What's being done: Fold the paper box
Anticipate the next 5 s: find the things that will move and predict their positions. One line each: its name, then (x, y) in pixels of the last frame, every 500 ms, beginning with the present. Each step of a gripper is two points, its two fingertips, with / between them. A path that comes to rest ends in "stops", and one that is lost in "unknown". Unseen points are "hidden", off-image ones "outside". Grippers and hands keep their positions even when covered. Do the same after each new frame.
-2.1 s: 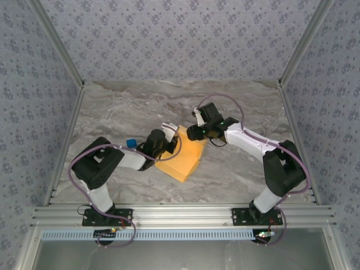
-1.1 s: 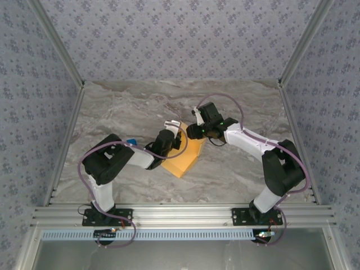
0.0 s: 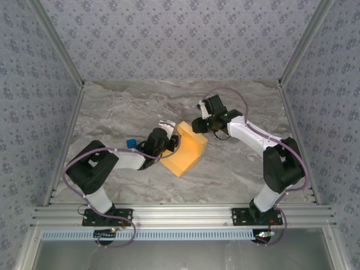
orange paper box: (182, 150) (182, 150) (182, 150) (190, 140) (197, 135) (200, 134) (204, 133) (205, 133) (194, 133) (185, 138) (180, 143)
robot's left gripper: (171, 131)/(178, 134) (163, 128)/(172, 130) (151, 132)/(160, 133) (149, 136)/(159, 137) (149, 136)/(159, 137) (153, 138)/(163, 139) (175, 131)/(185, 130) (187, 129)/(190, 128) (181, 123)/(181, 124) (175, 124)/(176, 124) (175, 126)/(175, 126)
robot's right gripper: (195, 127)/(203, 126) (191, 124)/(203, 120) (186, 136)/(199, 128) (195, 131)/(205, 129) (206, 135)/(213, 137) (210, 133)/(220, 138) (213, 133)/(221, 136) (213, 132)/(222, 137) (216, 123)/(229, 127) (206, 126)/(216, 125) (197, 137)/(202, 138)

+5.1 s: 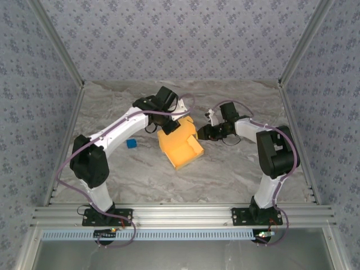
robot's right gripper: (196, 137)/(200, 138) (196, 141)/(199, 141) (196, 143)/(198, 144) (194, 144)/(196, 143) (195, 144)/(197, 143) (196, 144)/(197, 143) (198, 142)/(200, 142) (199, 142)/(200, 141) (199, 141)/(201, 140) stops

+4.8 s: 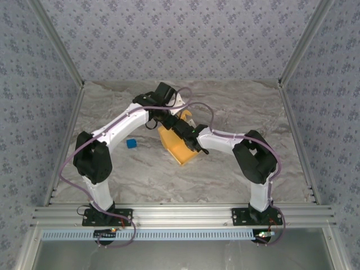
robot's right gripper: (200, 139)/(202, 138) (201, 140)/(203, 139) (201, 140)/(207, 137) (198, 142)/(209, 137) (200, 145)/(206, 143) (199, 145)/(203, 143) (196, 143)/(204, 140) (198, 141)/(201, 140) (199, 143)/(200, 143) stops

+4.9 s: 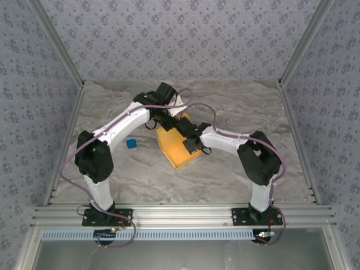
robot's left gripper: (173, 124)/(173, 124) (172, 122)/(173, 122) (171, 122)/(171, 122) (174, 122)/(174, 122) (179, 119)/(180, 120) (173, 111)/(181, 119) (123, 136)/(137, 134) (125, 143)/(139, 140) (130, 143)/(137, 141) (147, 149)/(156, 150) (180, 148)/(188, 152)
robot's right gripper: (196, 144)/(197, 144) (198, 142)/(199, 142) (198, 142)/(200, 140) (197, 141)/(205, 136) (206, 139)/(217, 136) (205, 140)/(217, 137) (198, 141)/(211, 136) (198, 142)/(211, 137) (198, 142)/(211, 137) (209, 138)/(223, 134) (219, 138)/(233, 135)

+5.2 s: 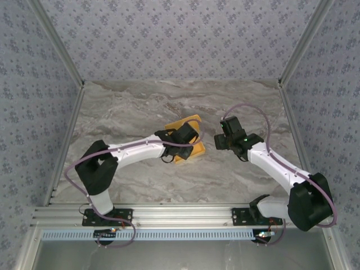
orange paper box: (184, 139) (185, 140) (186, 140) (185, 140) (184, 140) (183, 140) (182, 140) (182, 139) (182, 137) (182, 132) (182, 133)
small blue block: hidden hidden hidden hidden (187, 150) (185, 150) (184, 150) (184, 150) (182, 148) (181, 144) (182, 143)
robot's left gripper: (180, 146)/(187, 150) (184, 146)/(191, 150) (185, 143)/(193, 148) (180, 142)/(190, 148) (150, 140)/(161, 142) (151, 139)/(162, 141) (160, 137)/(167, 138) (164, 135)/(165, 136) (164, 132)/(164, 132) (165, 123)/(165, 123) (165, 126)/(165, 126)
robot's right gripper: (220, 140)/(234, 137) (220, 140)/(234, 137) (219, 140)/(234, 137) (205, 143)/(219, 140) (194, 148)/(205, 146) (196, 148)/(207, 146) (195, 131)/(204, 128) (196, 129)/(198, 128) (196, 128)/(197, 128) (196, 120)/(197, 120) (196, 122)/(197, 122)

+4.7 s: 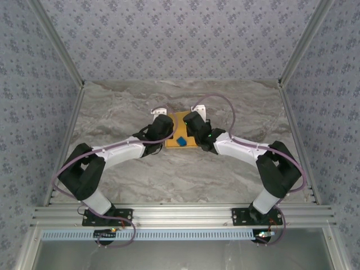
orange paper box: (182, 130) (182, 134) (183, 141) (184, 142) (184, 142) (184, 143) (183, 143) stops
small blue block: (181, 142) (182, 143) (183, 146) (182, 146) (181, 146) (181, 146) (181, 147) (181, 149) (181, 149) (182, 150) hidden
robot's left gripper: (165, 124)/(165, 124) (166, 130)/(166, 130) (166, 136)/(166, 136) (165, 138)/(165, 138) (164, 138)/(164, 138) (164, 138)/(164, 138) (164, 139)/(164, 139) (164, 142)/(167, 142) (157, 147)/(167, 149) (156, 154)/(167, 158) (151, 145)/(163, 146)
robot's right gripper: (196, 121)/(197, 121) (197, 125)/(198, 125) (197, 132)/(198, 132) (198, 138)/(200, 138) (199, 139)/(206, 139) (200, 125)/(211, 123) (190, 123)/(201, 122) (192, 132)/(202, 131) (192, 134)/(203, 133) (194, 135)/(205, 134) (194, 139)/(205, 137)

